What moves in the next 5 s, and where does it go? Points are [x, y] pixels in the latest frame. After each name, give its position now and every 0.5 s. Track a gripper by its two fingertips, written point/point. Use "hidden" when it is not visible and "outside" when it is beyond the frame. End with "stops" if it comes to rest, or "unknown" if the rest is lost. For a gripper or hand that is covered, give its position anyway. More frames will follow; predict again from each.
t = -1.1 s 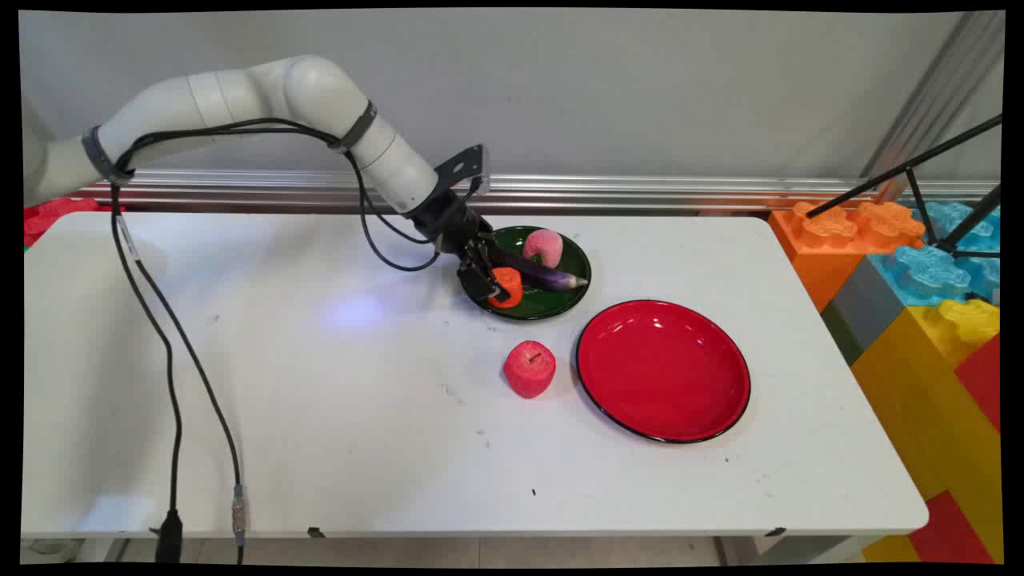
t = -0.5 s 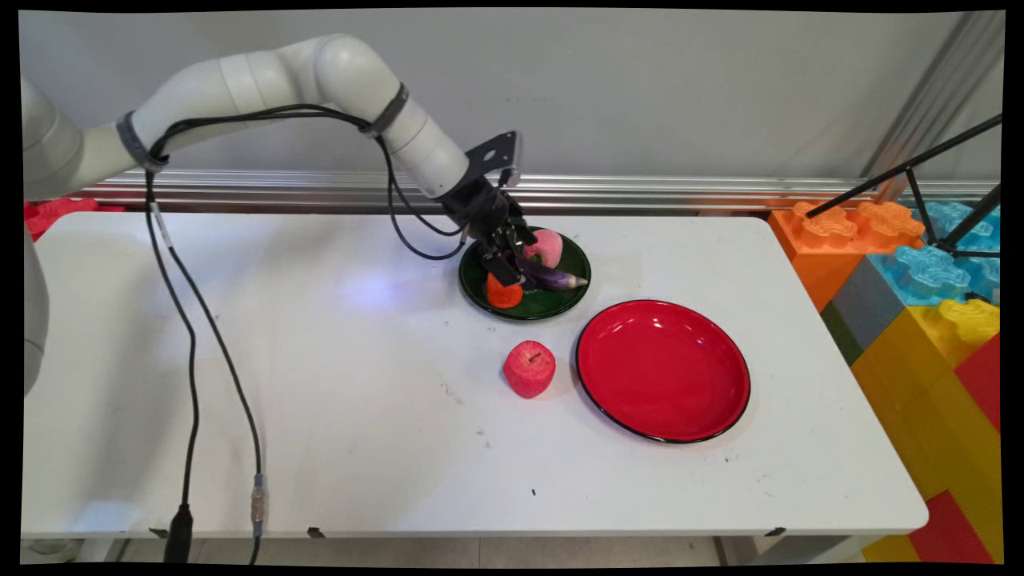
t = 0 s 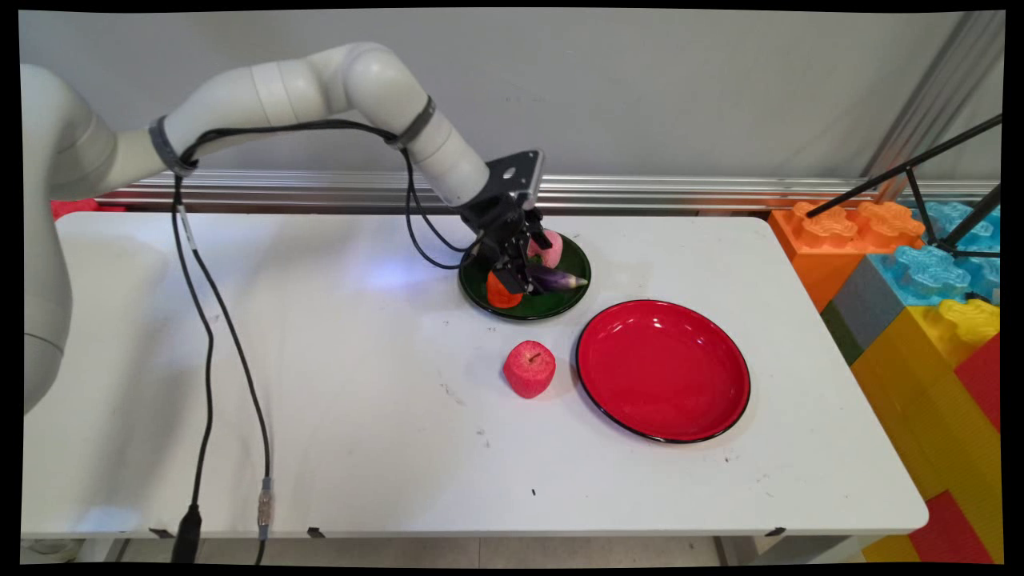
purple eggplant: [528, 267] [528, 267] [528, 266] [529, 264] [539, 246] [547, 227] [532, 248] [496, 301] [452, 384] [430, 432] [422, 451]
black robot gripper: [531, 291]/[547, 246] [537, 299]/[556, 255] [545, 293]/[558, 260] [553, 285]/[559, 263] [566, 266]/[571, 245] [583, 243]/[586, 222] [571, 263]/[574, 238] [542, 314]/[545, 286] [503, 398]/[504, 369] [482, 446]/[481, 416] [473, 463]/[471, 433]

